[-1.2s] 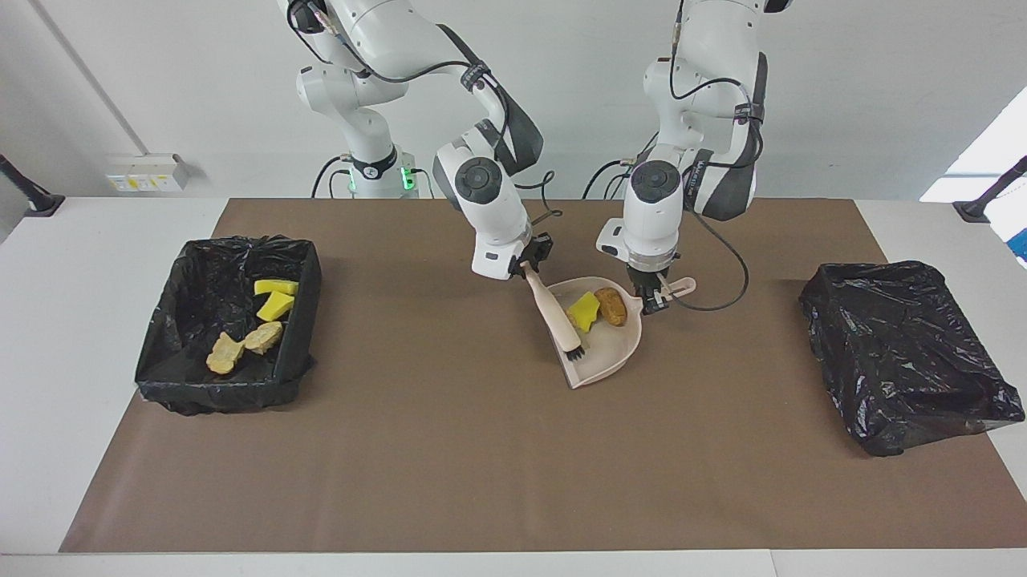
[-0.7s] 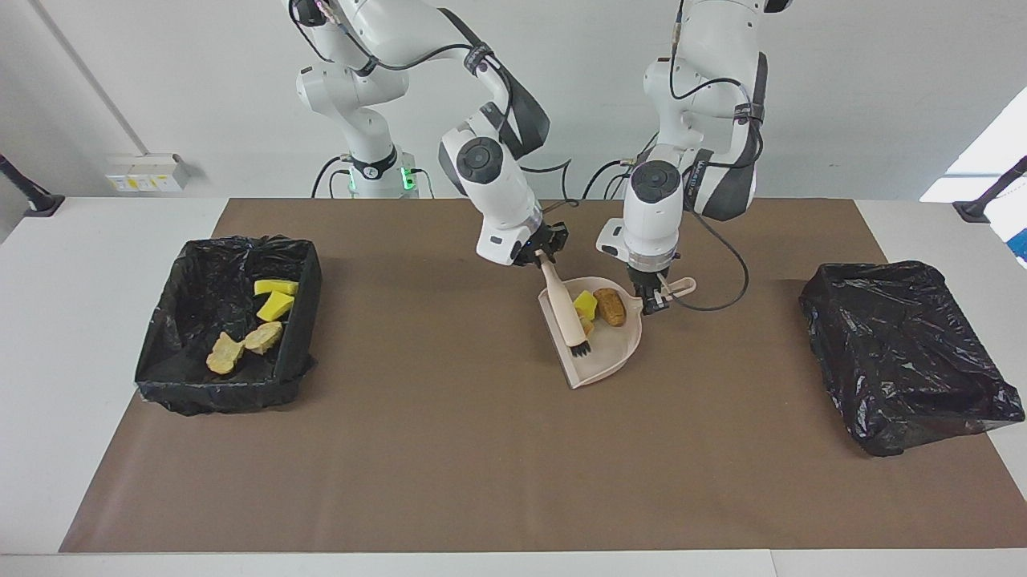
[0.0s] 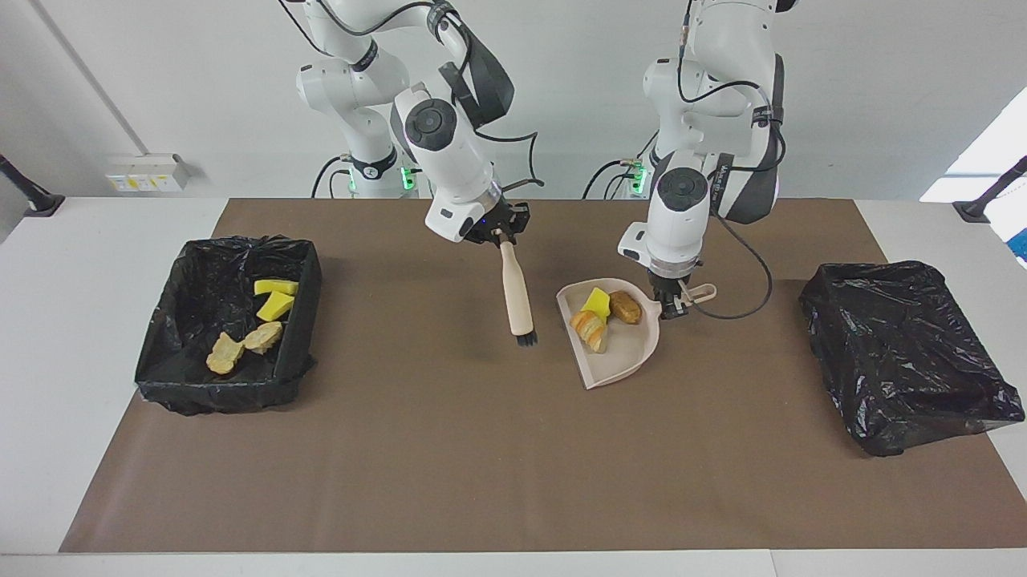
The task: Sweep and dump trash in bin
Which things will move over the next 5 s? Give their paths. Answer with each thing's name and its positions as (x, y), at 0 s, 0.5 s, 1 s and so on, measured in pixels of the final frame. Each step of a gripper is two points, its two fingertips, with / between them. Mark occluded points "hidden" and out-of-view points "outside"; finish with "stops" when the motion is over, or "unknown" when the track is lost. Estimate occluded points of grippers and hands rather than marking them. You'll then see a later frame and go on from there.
beige hand brush: (515, 290) (518, 274) (533, 261) (560, 248) (570, 250) stops
pale pink dustpan: (613, 329) (664, 321) (708, 314) (838, 302) (950, 297) (964, 299) (979, 297) (943, 304) (866, 329) (725, 375) (642, 389)
yellow sponge piece: (595, 303) (647, 294) (690, 285) (812, 270) (918, 261) (896, 274) (864, 292) (865, 293) hidden (865, 293) (865, 293)
brown bread roll: (626, 308) (677, 302) (718, 294) (846, 279) (958, 269) (932, 289) (895, 319) (899, 322) hidden (899, 322) (899, 322)
striped croissant piece: (589, 330) (637, 320) (681, 312) (807, 299) (914, 293) (905, 322) (889, 362) (889, 362) hidden (889, 362) (889, 362)
robot's left gripper: (660, 306)/(665, 318) (715, 303)/(720, 316) (841, 278)/(851, 291) (975, 262)/(989, 274) outside outside outside (1009, 259)/(1023, 274) (871, 304)/(886, 317) (713, 329)/(729, 339) (628, 331)/(644, 335)
robot's right gripper: (502, 246)/(514, 243) (504, 230)/(516, 228) (551, 210)/(562, 209) (559, 220)/(570, 220) (537, 216)/(575, 216) (482, 215)/(527, 211) (402, 225)/(452, 216) (331, 233)/(385, 224) (267, 231)/(324, 228) (220, 217)/(275, 220) (239, 194)/(296, 196)

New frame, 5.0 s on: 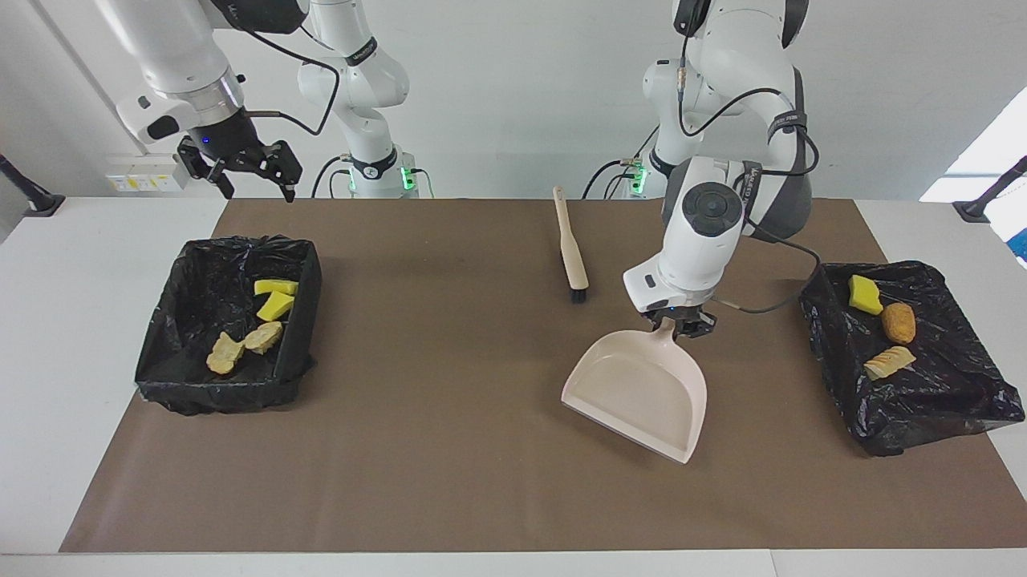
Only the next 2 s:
pale pink dustpan: (639, 389) (589, 406) stops
robot's left gripper: (626, 331)/(642, 335) (572, 354)/(588, 353) (561, 358)/(592, 356) (620, 336)/(670, 336) (738, 239)/(793, 246)

